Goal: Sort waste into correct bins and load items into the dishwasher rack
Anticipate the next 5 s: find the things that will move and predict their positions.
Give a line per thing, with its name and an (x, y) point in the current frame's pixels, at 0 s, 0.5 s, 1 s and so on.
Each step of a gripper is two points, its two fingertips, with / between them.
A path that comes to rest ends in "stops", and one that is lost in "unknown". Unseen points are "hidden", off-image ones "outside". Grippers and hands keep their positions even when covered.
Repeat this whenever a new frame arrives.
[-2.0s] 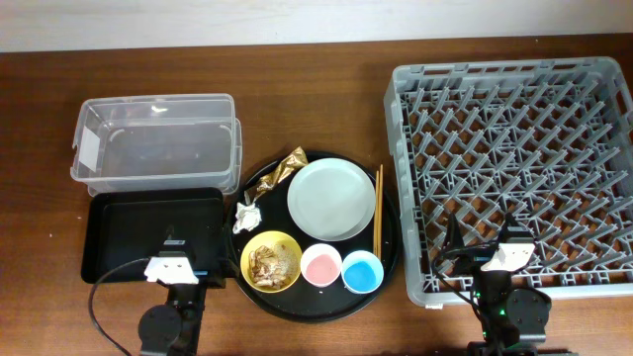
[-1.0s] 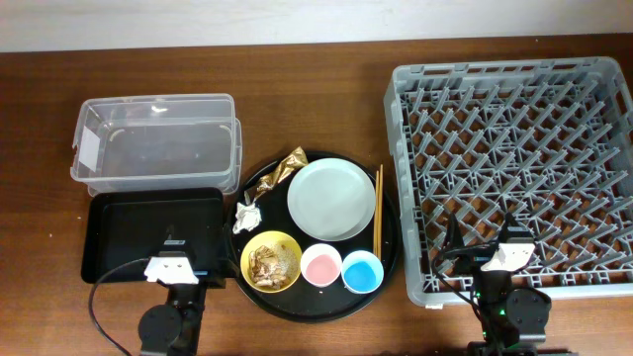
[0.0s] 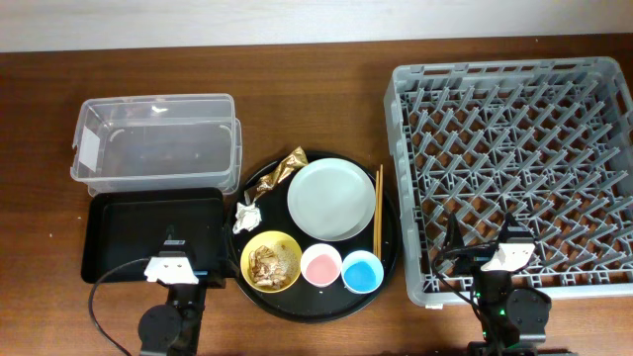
blue cup: (362, 272) (362, 272) (362, 272) (362, 272) (376, 271) (387, 193) (386, 192) (500, 219) hidden hidden (502, 249)
pink cup: (321, 265) (321, 265) (321, 265) (321, 265) (324, 264) (324, 264) (324, 264) (324, 264) (324, 264) (331, 257) (364, 222)
robot's left gripper: (174, 227)/(225, 226) (177, 225)/(228, 226) (217, 184)/(266, 201) (354, 241)/(377, 265) (368, 255)/(368, 255) (372, 183)/(372, 183) (374, 180)/(377, 181) (323, 182)/(358, 180) (258, 183)/(310, 187) (307, 252)/(315, 255) (361, 197)/(361, 197)
robot's right gripper: (453, 215)/(504, 215) (449, 216)/(499, 214) (425, 235)/(470, 211) (436, 229)/(478, 244) (436, 233)/(479, 249) (397, 231)/(413, 209) (392, 218)/(397, 200) (505, 246)/(534, 265) (441, 246)/(478, 238) (443, 234)/(485, 241) (379, 232)/(394, 199)

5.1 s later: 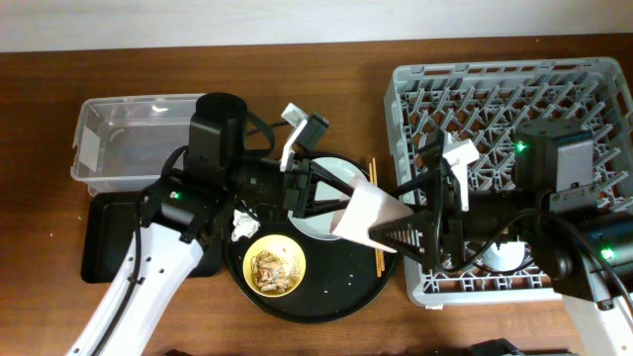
pink cup: (371, 215) (414, 213) (555, 235) (557, 245) stops
wooden chopstick: (379, 215) (379, 215) (379, 215) (379, 215) (379, 215) (379, 215) (379, 215) (378, 216) (377, 218) (378, 218) (384, 177)
robot's left gripper: (361, 200)/(361, 200) (365, 192)/(365, 194) (333, 161)/(341, 178) (333, 166)/(340, 181) (203, 196)/(258, 194) stops
robot's right gripper: (370, 235)/(378, 206) (370, 236)/(376, 212) (543, 226)/(574, 250) (534, 206)/(567, 244) (367, 254)/(401, 248) (369, 248)/(382, 245) (381, 238)/(384, 237) (366, 255)/(377, 252) (380, 243)/(384, 243) (372, 243)/(380, 242) (411, 187)/(412, 187)

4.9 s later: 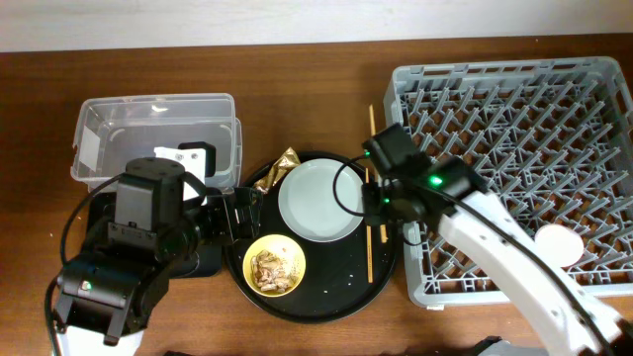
wooden chopstick: (378, 174) (407, 187) (418, 192) stops
wooden chopstick: (368, 225) (368, 225) (392, 199) (426, 170) (421, 200) stops
pale grey plate: (321, 200) (321, 200) (309, 200) (293, 201) (293, 201) (293, 201) (413, 129) hidden hidden hidden (483, 153)
yellow bowl: (273, 265) (273, 265) (273, 265) (273, 265) (273, 265) (273, 265) (290, 287) stops
food scraps: (273, 270) (273, 270) (273, 270) (273, 270) (273, 270) (273, 270) (291, 290) stops
gold wrapper: (272, 174) (272, 174) (264, 173) (252, 172) (252, 172) (252, 172) (257, 194) stops
robot's right gripper: (381, 206)/(382, 206) (388, 208)/(410, 204) (368, 252)/(369, 252) (412, 197)/(441, 195) (444, 216)/(495, 204) (321, 225)/(338, 225) (502, 139)/(503, 139) (535, 135)/(535, 135) (525, 123)/(526, 123) (456, 224)/(523, 196) (459, 226)/(516, 220)

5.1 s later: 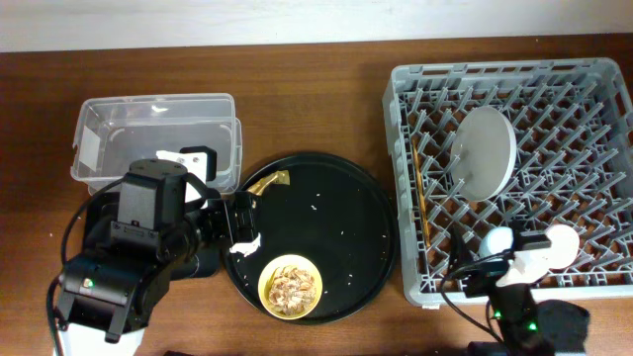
yellow bowl: (290, 287) (290, 287) (290, 285) (290, 280) (270, 264) (187, 206) (171, 205) (168, 203) (230, 176) (340, 146) (428, 132)
food scraps: (291, 290) (291, 290) (291, 290) hidden hidden (179, 221) (167, 242) stops
robot's left gripper: (204, 206)/(259, 202) (204, 206)/(259, 202) (275, 236)/(323, 241) (309, 280)/(331, 281) (300, 267)/(300, 267) (192, 196)/(192, 196) (168, 203)/(168, 203) (166, 202)/(166, 202) (205, 203)/(205, 203) (386, 148)/(386, 148) (432, 143)/(435, 142)
robot's right gripper: (452, 229)/(505, 223) (440, 219)/(490, 212) stops

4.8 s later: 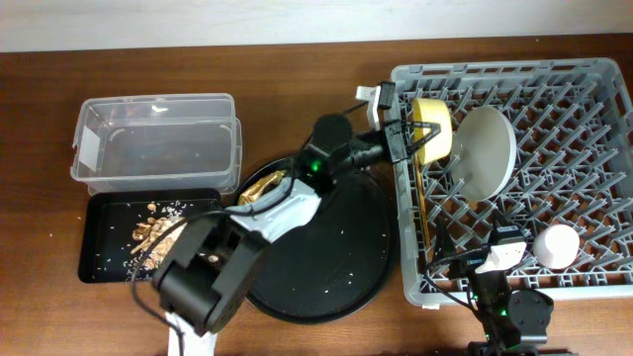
yellow bowl: (432, 131) (420, 136) (408, 141) stops
crumpled white tissue: hidden hidden (245, 240) hidden hidden hidden (195, 158) (192, 158) (192, 158) hidden hidden
gold wrapper: (257, 194) hidden hidden (257, 194) (257, 194) (257, 194) (264, 199) (214, 164) (213, 146) stops
robot's left gripper: (439, 132)/(439, 132) (402, 136)/(417, 129) (247, 204)/(298, 197) (242, 248)/(247, 248) (195, 152)/(195, 152) (190, 149)/(241, 146) (267, 195)/(267, 195) (176, 127)/(176, 127) (161, 191)/(220, 176) (176, 207)/(236, 199) (172, 208)/(233, 201)

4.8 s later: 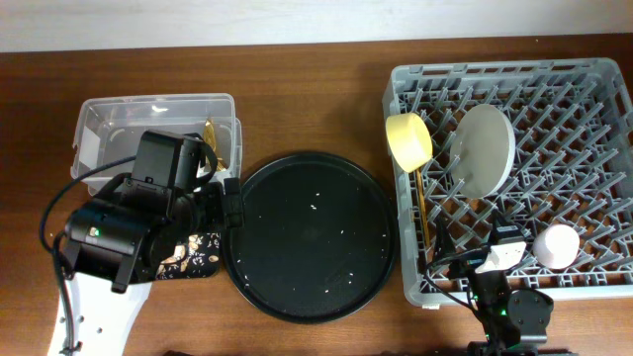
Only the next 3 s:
robot's left gripper: (176, 207)/(236, 199) (165, 202)/(228, 202) (175, 211)/(233, 222) (189, 224)/(241, 232) stops

